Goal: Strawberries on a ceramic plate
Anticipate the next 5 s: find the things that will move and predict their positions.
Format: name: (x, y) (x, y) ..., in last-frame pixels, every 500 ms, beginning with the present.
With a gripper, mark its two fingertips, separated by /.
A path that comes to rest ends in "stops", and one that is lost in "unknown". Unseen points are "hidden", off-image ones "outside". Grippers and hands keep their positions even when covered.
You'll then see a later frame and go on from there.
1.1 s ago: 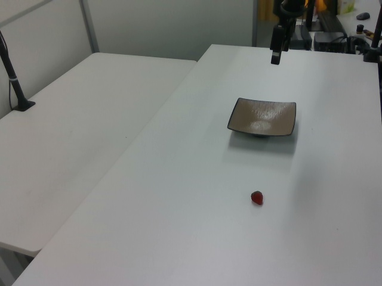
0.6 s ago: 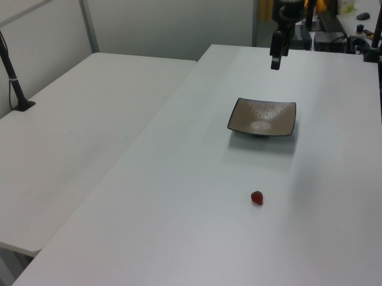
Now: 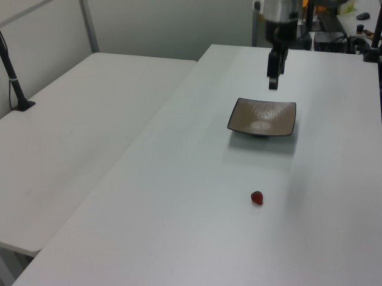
red strawberry: (257, 198) (257, 198) (257, 198) (257, 198) (257, 198) (257, 198) (257, 198) (256, 198) (254, 174) (263, 121) (277, 74)
gripper: (280, 74)/(273, 88) (275, 107)/(272, 124) (263, 137)/(262, 157) (249, 158)/(249, 178) (255, 179)/(258, 200) (255, 182)/(259, 204) (257, 194)/(261, 208) (257, 197)/(259, 206) (251, 178)/(253, 187) (267, 119)/(267, 125) (281, 75)/(279, 79)

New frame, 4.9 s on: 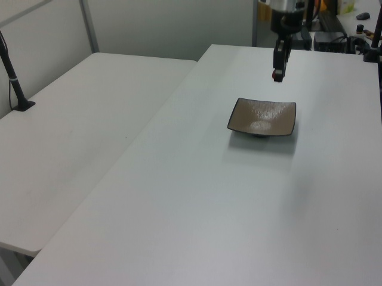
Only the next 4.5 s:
red strawberry: (277, 75) (279, 63) (277, 72) (263, 98) (257, 120) (261, 123) (259, 125) stops
gripper: (280, 78)/(278, 83) (283, 64)/(281, 68) (281, 72)/(280, 76) (266, 98)/(266, 102) (259, 120)/(258, 125) (259, 118)/(259, 127) (265, 89)/(264, 100) (292, 53)/(290, 63) (292, 52)/(287, 62) (287, 50)/(280, 60)

